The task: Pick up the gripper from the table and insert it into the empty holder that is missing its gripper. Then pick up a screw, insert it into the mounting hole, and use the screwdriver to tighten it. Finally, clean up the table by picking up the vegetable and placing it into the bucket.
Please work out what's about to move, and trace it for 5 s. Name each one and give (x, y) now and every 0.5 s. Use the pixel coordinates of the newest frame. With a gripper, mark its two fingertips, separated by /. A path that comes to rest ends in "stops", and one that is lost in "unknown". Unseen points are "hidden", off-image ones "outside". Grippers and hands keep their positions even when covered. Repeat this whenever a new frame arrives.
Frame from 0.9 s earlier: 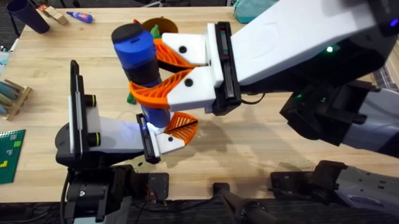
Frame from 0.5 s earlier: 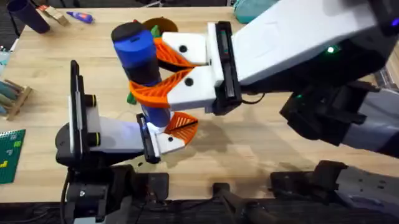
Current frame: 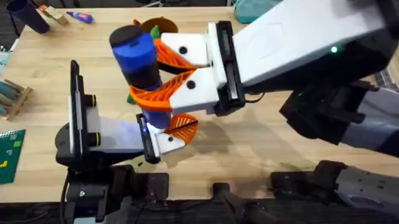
blue and black electric screwdriver: (143, 75) (144, 73) (142, 68) (140, 66) (140, 74) (139, 73) (138, 74) (136, 76) stops
right gripper: (130, 88)/(135, 51) (130, 85)/(136, 47) (128, 81)/(133, 41) (126, 80)/(130, 39) (128, 88)/(130, 48) (127, 87)/(129, 47) (125, 88)/(127, 48) (123, 90)/(125, 50) stops

